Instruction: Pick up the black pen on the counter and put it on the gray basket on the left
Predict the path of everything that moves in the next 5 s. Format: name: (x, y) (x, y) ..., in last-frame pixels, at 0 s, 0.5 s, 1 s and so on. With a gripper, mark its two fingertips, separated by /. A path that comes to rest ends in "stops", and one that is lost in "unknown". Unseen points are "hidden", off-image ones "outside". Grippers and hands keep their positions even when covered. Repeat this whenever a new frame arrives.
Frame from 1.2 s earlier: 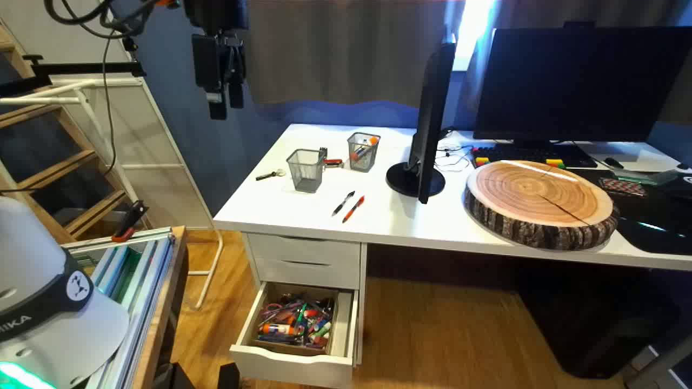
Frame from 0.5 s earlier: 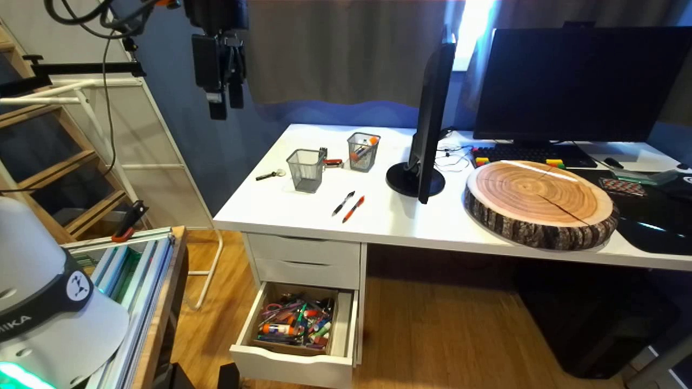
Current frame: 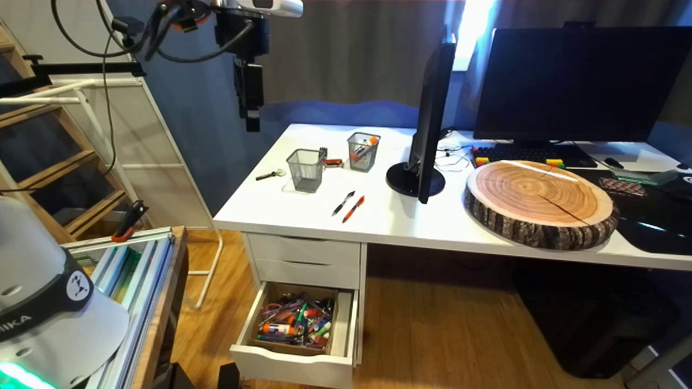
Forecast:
black pen: (343, 203) (343, 203) (343, 203) (343, 203) (343, 203) (343, 203) (343, 203) (343, 203) (342, 203) (343, 198) (341, 177)
gripper: (255, 130)/(248, 119) (280, 147)/(257, 134) (291, 164)/(263, 151) (299, 167)/(270, 154) (321, 181)/(291, 168) (334, 196)/(305, 185) (343, 206)/(315, 197) (344, 210)/(321, 203) (336, 211)/(329, 209) (337, 209)/(333, 208) (344, 184)/(340, 183)

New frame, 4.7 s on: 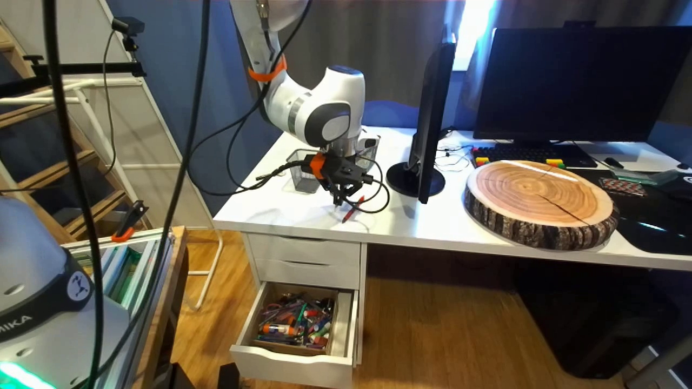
black pen: (344, 196) (340, 167) (328, 154) (315, 142) (303, 130) (306, 137) (309, 144) (311, 150) (310, 152) stops
gripper: (341, 203)/(337, 202) (340, 173)/(336, 172) (316, 146)/(312, 145) (302, 133)/(297, 132) (307, 134)/(303, 134) (313, 142)/(309, 141) (315, 149)/(311, 148) (312, 155)/(308, 154) (309, 160)/(306, 159) stops

